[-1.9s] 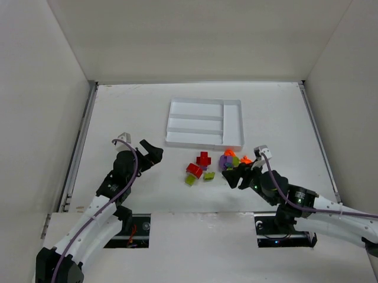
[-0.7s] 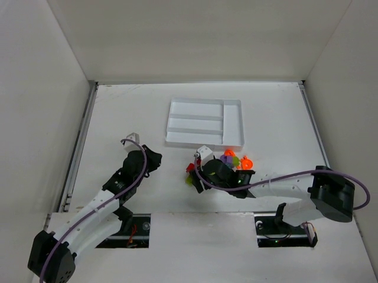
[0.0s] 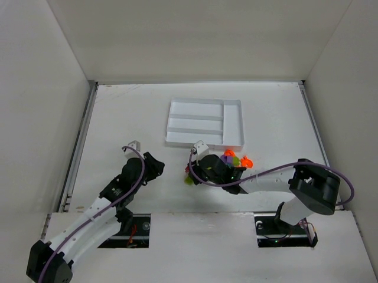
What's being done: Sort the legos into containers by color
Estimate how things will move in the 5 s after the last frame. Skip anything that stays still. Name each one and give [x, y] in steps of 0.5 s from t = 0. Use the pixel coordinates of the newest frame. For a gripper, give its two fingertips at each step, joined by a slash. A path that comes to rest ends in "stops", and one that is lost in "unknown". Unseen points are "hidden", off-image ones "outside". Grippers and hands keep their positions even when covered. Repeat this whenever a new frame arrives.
lime green brick: [189, 180] [185, 179] [184, 163] [193, 162] [195, 165] [196, 160] [207, 145] [231, 118] [236, 121] stops
rounded red brick with picture: [193, 172] hidden [191, 155] [200, 154] [202, 157] [216, 147] [235, 140] [255, 143] [251, 145] [236, 140] [218, 136]
small red brick: hidden hidden [194, 152] [204, 152] [205, 155] [221, 145] [241, 139] [261, 142] [257, 143] [242, 138] [225, 135]
robot's left gripper: [156, 166]/[163, 164] [157, 170]/[165, 168] [166, 166]/[173, 164] [180, 164]/[188, 162] [188, 163]/[195, 161] [190, 161]/[195, 160] [197, 143]/[202, 142] [224, 117]/[229, 116] [227, 116]/[236, 114] [212, 143]/[217, 138] [207, 144]/[209, 139]
robot's right gripper: [189, 173]/[196, 168] [187, 173]/[192, 169] [187, 157]/[194, 154] [196, 157]/[203, 155] [198, 160]/[205, 158] [198, 158]/[204, 156] [235, 138]/[240, 138] [252, 141]/[257, 144] [248, 144]/[253, 146] [235, 140]/[238, 142] [214, 135]/[216, 138]

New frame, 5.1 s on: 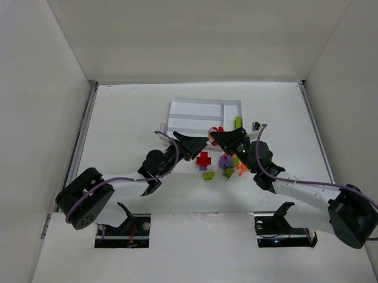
rounded red brick with picture: [213, 136] [211, 131] [209, 131] [207, 133] [204, 134] [200, 136] [196, 137] [196, 137] [194, 137] [183, 135] [173, 134]
small red brick: [220, 134] [218, 130] [216, 131] [213, 133] [210, 134] [206, 136] [203, 139] [203, 139] [201, 138] [195, 136] [188, 134]
robot's left gripper: [206, 142]/[207, 138] [203, 140]/[205, 136] [206, 142]/[208, 138] [206, 141]/[208, 138] [206, 140]/[207, 138] [196, 142]/[197, 140] [194, 143]/[195, 140] [194, 144]/[195, 141] [194, 144]/[195, 141] [176, 138]/[177, 135] [171, 141]/[173, 138]
robot's right gripper: [211, 132]/[213, 135] [210, 127]/[210, 131] [207, 128]/[207, 132] [204, 131]/[205, 134] [204, 131]/[204, 135] [204, 132]/[205, 139] [205, 136]/[206, 140] [205, 136]/[207, 141] [203, 136]/[204, 139] [209, 132]/[210, 135] [191, 123]/[196, 124]

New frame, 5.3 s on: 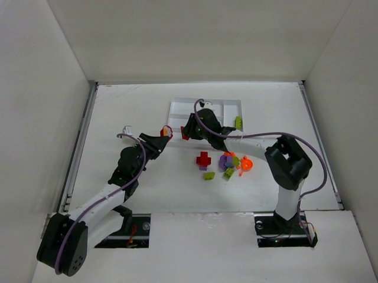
rounded red brick with picture: [167, 133] [159, 136] [161, 136] [162, 137] [167, 128] hidden hidden hidden [180, 108] stops
small red brick: [185, 133] [186, 106] [189, 106] [193, 110] stops
robot's left gripper: [164, 139]/[167, 136] [157, 142]/[160, 139] [159, 142]/[162, 139] [160, 143]/[163, 140] [163, 137]/[168, 134] [181, 112]/[187, 110] [180, 109]/[186, 107] [176, 109]/[187, 107] [178, 136]/[186, 134] [172, 160]/[180, 157] [178, 156]/[186, 153]
robot's right gripper: [184, 130]/[189, 131] [184, 104]/[190, 105] [188, 101]/[193, 102] [189, 103]/[197, 105] [219, 112]/[222, 113] [224, 141]/[231, 142] [221, 139]/[229, 140] [216, 142]/[227, 143] [201, 155]/[212, 153] [199, 158]/[208, 157] [201, 155]/[208, 155]

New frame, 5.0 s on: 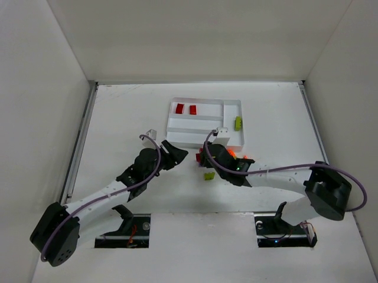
long red brick: [203, 155] [200, 151] [202, 145] [199, 140] [197, 139] [199, 140] [203, 137] [207, 122] [211, 115] [206, 111] [205, 110]
curved red brick: [202, 157] [198, 154] [198, 146] [195, 141] [192, 140] [187, 136] [182, 134] [183, 144] [182, 152] stops
curved purple brick: [202, 162] [197, 158] [194, 149] [189, 143] [186, 141] [181, 136] [177, 135] [177, 144] [177, 152] stops
robot's left gripper: [179, 155]/[187, 152] [187, 158]/[196, 154] [184, 156]/[192, 152] [184, 147]/[188, 142] [183, 143]/[186, 139] [180, 140]/[181, 137] [174, 136]/[175, 134] [173, 146]/[175, 144] [173, 153]/[175, 151] stops
robot's right gripper: [201, 154]/[207, 153] [198, 151]/[203, 151] [203, 143]/[207, 145] [197, 136]/[198, 139] [196, 136]/[196, 139] [197, 136]/[197, 139] [203, 135]/[202, 138] [203, 103]/[206, 106] [209, 111]/[214, 114] [208, 105]/[214, 112] [206, 115]/[212, 119]

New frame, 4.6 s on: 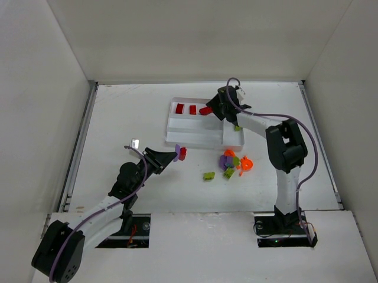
curved red brick: [182, 154] [185, 154] [193, 156] [194, 160] [197, 162] [206, 129] hidden [216, 110] stops
curved purple brick: [177, 153] [180, 153] [187, 155] [189, 159] [188, 159] [181, 151] [184, 157] [182, 157] [184, 146] [184, 132] [181, 122]
robot's left gripper: [173, 155]/[175, 153] [176, 155]/[178, 153] [185, 157]/[186, 153] [188, 163]/[189, 158] [187, 162]/[188, 158] [178, 153]/[179, 149] [180, 158]/[182, 155] [178, 159]/[181, 156] [180, 150]/[183, 147] [181, 132]/[186, 128] [179, 126]/[184, 123]
robot's right gripper: [208, 104]/[215, 112] [197, 129]/[205, 132] [195, 158]/[205, 150] [193, 166]/[201, 157] [193, 165]/[197, 161] [202, 128]/[208, 127] [214, 101]/[220, 102] [212, 108]/[221, 110] [228, 109]/[231, 110] [233, 135]/[239, 136] [230, 133]/[239, 135]

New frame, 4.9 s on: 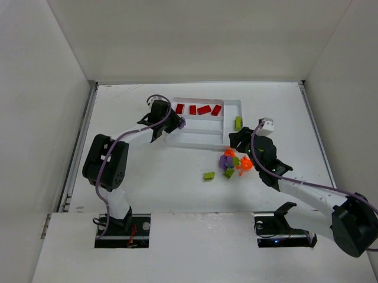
lime green brick: [209, 176] [209, 176] [209, 176] [209, 176] hidden hidden hidden hidden [229, 119] stops
robot's left gripper: [179, 125]/[183, 121] [179, 123]/[183, 119] [179, 122]/[186, 116] [184, 151]/[190, 149] [173, 155]/[180, 153] [169, 154]/[177, 152] [170, 155]/[178, 153] [177, 159]/[184, 158] [189, 166]/[197, 166] [195, 167]/[203, 168] [196, 167]/[203, 168]
robot's right gripper: [230, 133]/[239, 135] [230, 133]/[240, 135] [229, 134]/[238, 136] [212, 157]/[220, 156] [202, 175]/[219, 171] [200, 178]/[210, 175] [206, 147]/[217, 146] [226, 117]/[237, 119] [232, 127]/[241, 129] [233, 156]/[243, 159] [230, 156]/[239, 160]

